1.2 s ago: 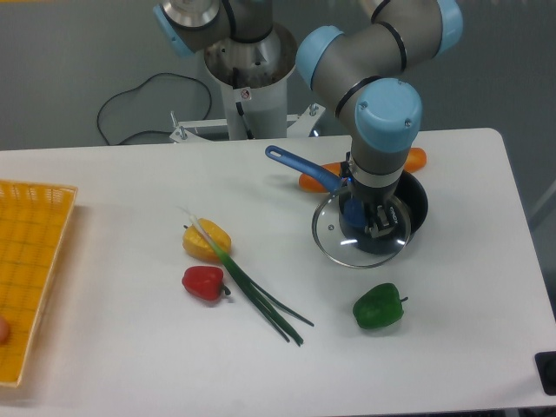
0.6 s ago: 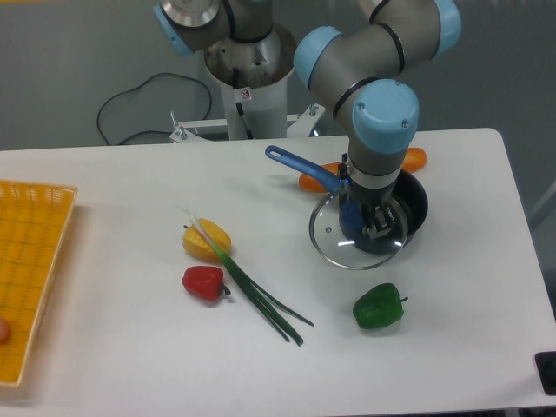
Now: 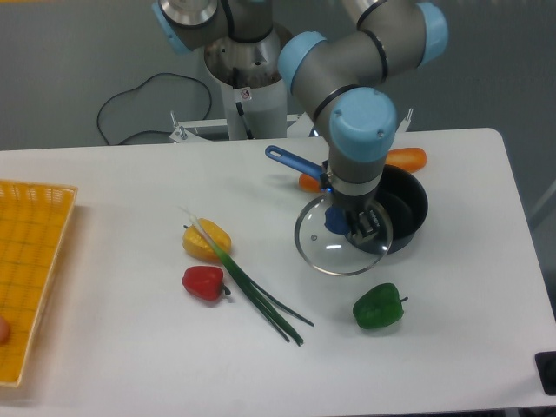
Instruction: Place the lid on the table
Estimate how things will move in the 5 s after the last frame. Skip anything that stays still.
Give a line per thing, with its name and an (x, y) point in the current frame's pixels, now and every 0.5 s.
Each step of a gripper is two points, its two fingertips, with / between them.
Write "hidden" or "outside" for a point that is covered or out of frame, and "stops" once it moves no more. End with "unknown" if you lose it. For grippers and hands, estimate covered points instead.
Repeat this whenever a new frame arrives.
glass lid with blue knob: (343, 235) (314, 244) (300, 243) (296, 243) (293, 243) (288, 243) (284, 243) (283, 244) stops
gripper: (355, 232)/(340, 205) (325, 245)/(308, 219) (309, 241)/(292, 216) (306, 242)/(289, 217) (303, 243)/(286, 219) (295, 244)/(279, 219) (294, 243)/(278, 219) (294, 245)/(278, 220) stops

